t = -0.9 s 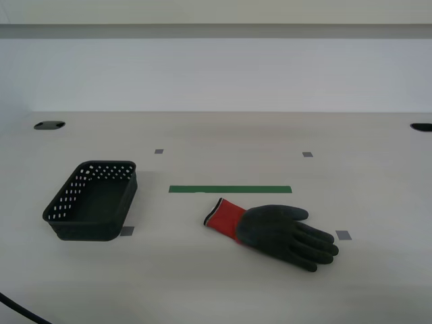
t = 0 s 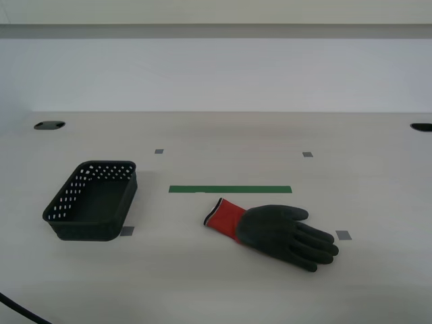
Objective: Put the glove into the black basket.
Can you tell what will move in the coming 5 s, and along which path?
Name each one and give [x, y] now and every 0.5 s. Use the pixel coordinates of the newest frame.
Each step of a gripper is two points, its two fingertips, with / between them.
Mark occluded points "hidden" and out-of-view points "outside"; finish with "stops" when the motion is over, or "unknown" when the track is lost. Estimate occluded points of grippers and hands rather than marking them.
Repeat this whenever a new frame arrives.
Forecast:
black work glove with red cuff: [273, 233] [273, 233] [273, 233] [273, 233] [273, 233] [273, 233] [273, 234] [273, 234] [270, 233] [267, 225] [266, 193]
robot's left gripper: outside outside outside [167, 57]/[167, 57] [233, 133]/[233, 133] [283, 184]/[283, 184] [280, 225]/[280, 225] [267, 222]/[289, 238] [269, 231]/[287, 248] [275, 234]/[276, 234] [274, 195]/[274, 195]

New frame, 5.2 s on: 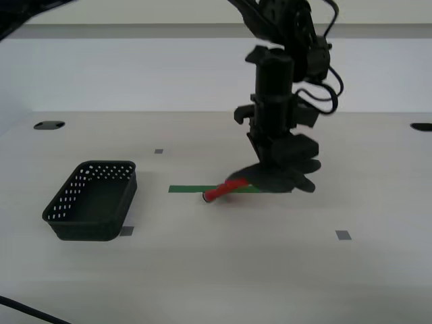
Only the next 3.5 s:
black work glove with red cuff: [267, 178] [229, 118] [148, 120] [80, 146] [81, 160] [108, 182] stops
robot's left gripper: [266, 167]/[267, 167] [230, 98]/[231, 98] [148, 100]/[149, 100] [83, 140]/[84, 140] [75, 139]/[75, 139] [69, 135]/[90, 140] [78, 137]/[81, 137] [79, 137]/[80, 137]

